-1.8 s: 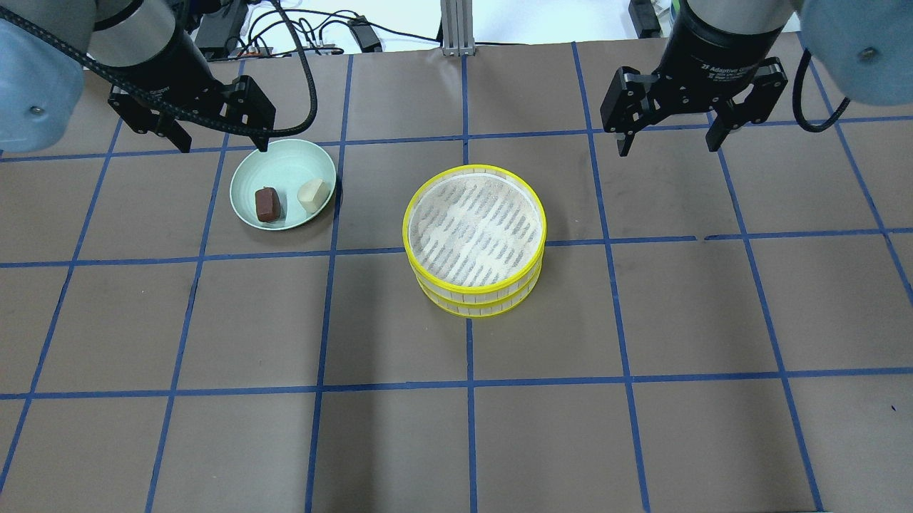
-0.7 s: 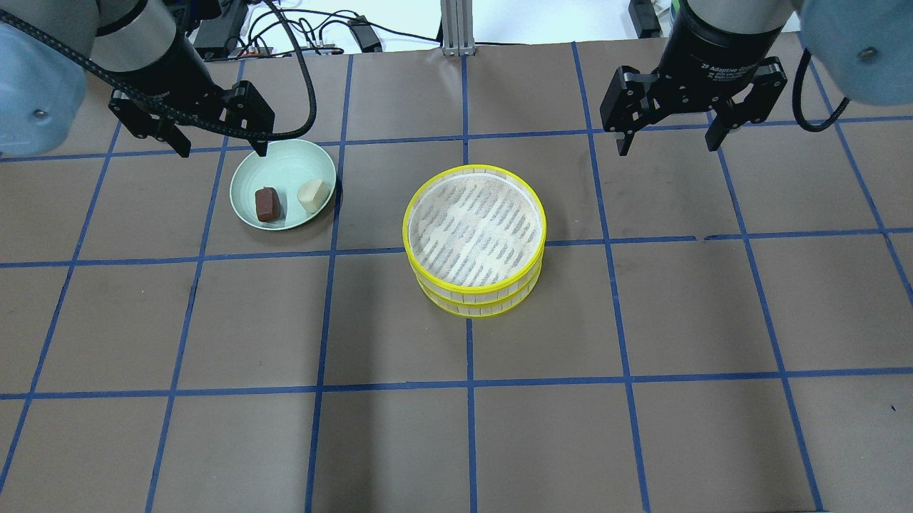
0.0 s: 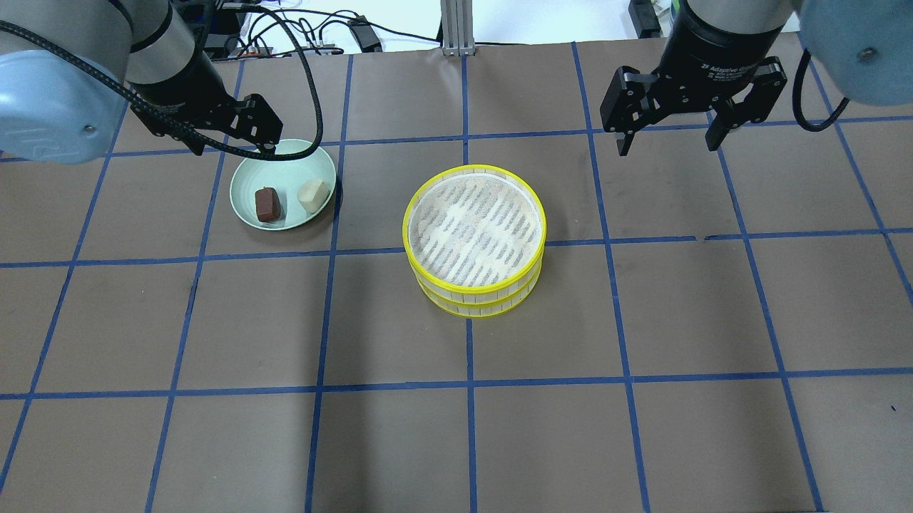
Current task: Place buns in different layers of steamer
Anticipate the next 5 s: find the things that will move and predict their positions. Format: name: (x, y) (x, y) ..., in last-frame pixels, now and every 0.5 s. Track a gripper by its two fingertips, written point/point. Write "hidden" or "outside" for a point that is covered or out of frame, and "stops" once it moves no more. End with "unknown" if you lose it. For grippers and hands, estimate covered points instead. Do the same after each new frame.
white bun: (312, 194) (312, 194) (312, 194) (312, 194) (312, 194) (312, 194) (312, 194) (312, 194) (310, 192) (304, 179) (312, 149)
yellow-rimmed steamer layer: (475, 232) (475, 232) (475, 232) (475, 232) (475, 232) (475, 232) (475, 232) (475, 230) (476, 218) (557, 193) (676, 175)
robot's left gripper: (205, 151)/(270, 154) (217, 142)/(276, 150) (223, 141)/(279, 150) (243, 145)/(291, 153) (277, 153)/(320, 159) (294, 173)/(332, 177) (299, 179)/(335, 183) (301, 181)/(330, 184) (302, 183)/(326, 185) (307, 176)/(312, 176) (310, 139)/(314, 140)
robot's right gripper: (624, 148)/(705, 144) (623, 154)/(703, 149) (619, 171)/(696, 168) (607, 171)/(682, 169) (550, 173)/(616, 178) (526, 208)/(585, 212) (524, 220)/(577, 225) (542, 228)/(553, 229) (540, 222)/(546, 222) (619, 186)/(625, 186) (748, 160)/(754, 159)

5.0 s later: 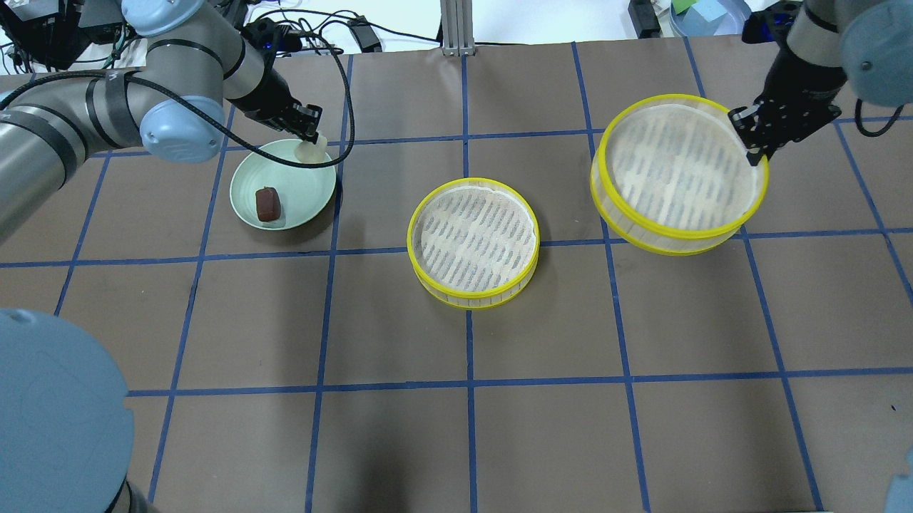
white bun: (312, 148) (385, 151) (426, 178) (463, 208) (479, 224) (482, 228) (482, 228) hidden hidden hidden hidden
yellow-rimmed steamer layer: (679, 175) (712, 178) (716, 179) (716, 181) (715, 181) (713, 180) (709, 180) (660, 187) (580, 200) (500, 213) (481, 218)
robot's left gripper: (312, 139)/(316, 139) (383, 136)/(386, 136) (440, 169)/(444, 170) (472, 212)/(476, 213) (440, 189)/(477, 194) (312, 145)/(368, 145) (188, 134)/(247, 131) (185, 149)/(237, 146) (218, 166)/(262, 165) (234, 182)/(273, 181) (247, 191)/(284, 189)
robot's right gripper: (750, 160)/(756, 159) (789, 160)/(795, 159) (789, 161)/(795, 160) (788, 161)/(794, 160) (787, 161)/(793, 160) (786, 160)/(792, 159) (783, 159)/(789, 158) (750, 157)/(756, 155) (643, 169)/(649, 168) (563, 202)/(569, 202) (545, 216)/(551, 216)

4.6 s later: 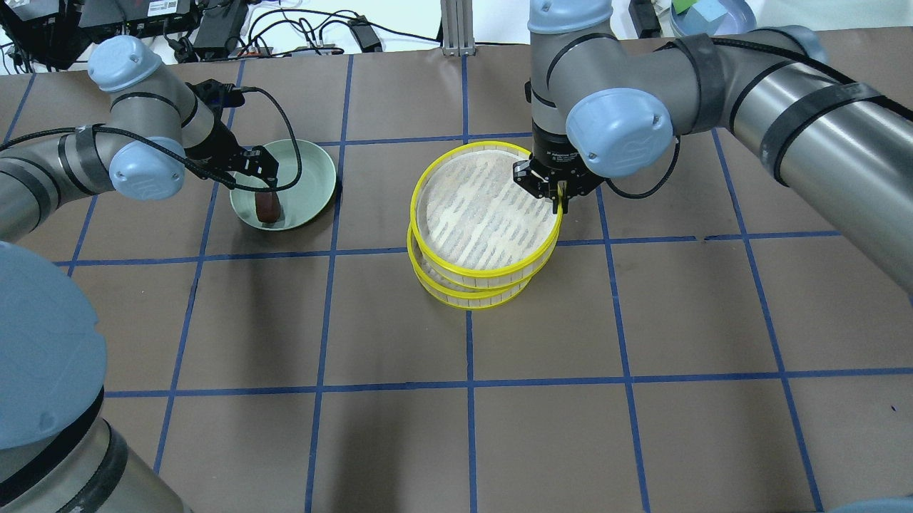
brown bun: (267, 204) (267, 204) (267, 204) (262, 195) (249, 177) (255, 155) (290, 139) (332, 140) (374, 155) (422, 182) (462, 208)
robot's left gripper: (236, 185)/(275, 183) (251, 193)/(287, 190) (260, 199)/(286, 197) (266, 193)/(274, 192) (251, 169)/(260, 169) (252, 141)/(259, 142) (289, 128)/(297, 128) (340, 129)/(348, 129) (398, 151)/(406, 150) (432, 172)/(440, 171) (462, 198)/(469, 197)
robot's right gripper: (558, 206)/(563, 206) (545, 218)/(550, 218) (544, 218)/(550, 218) (542, 216)/(547, 216) (543, 214)/(548, 214) (541, 214)/(546, 214) (541, 217)/(546, 216) (529, 219)/(555, 217) (525, 195)/(583, 190) (584, 160)/(653, 160) (630, 171)/(712, 169)

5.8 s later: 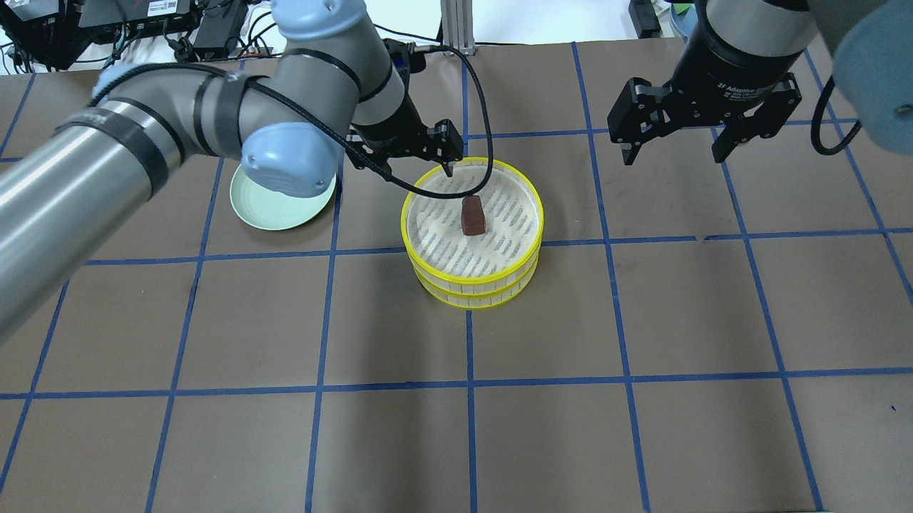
robot's left gripper: (390, 175)/(446, 170) (281, 145)/(343, 143) (236, 147)/(301, 142) (212, 166)/(279, 165) (238, 173)/(304, 174) (254, 177)/(320, 178) stops
robot's right gripper: (629, 157)/(711, 155) (630, 156)/(712, 155) (631, 156)/(712, 154) (629, 156)/(711, 155) (642, 143)/(726, 141) (658, 140)/(744, 133) (639, 120)/(717, 111) stops

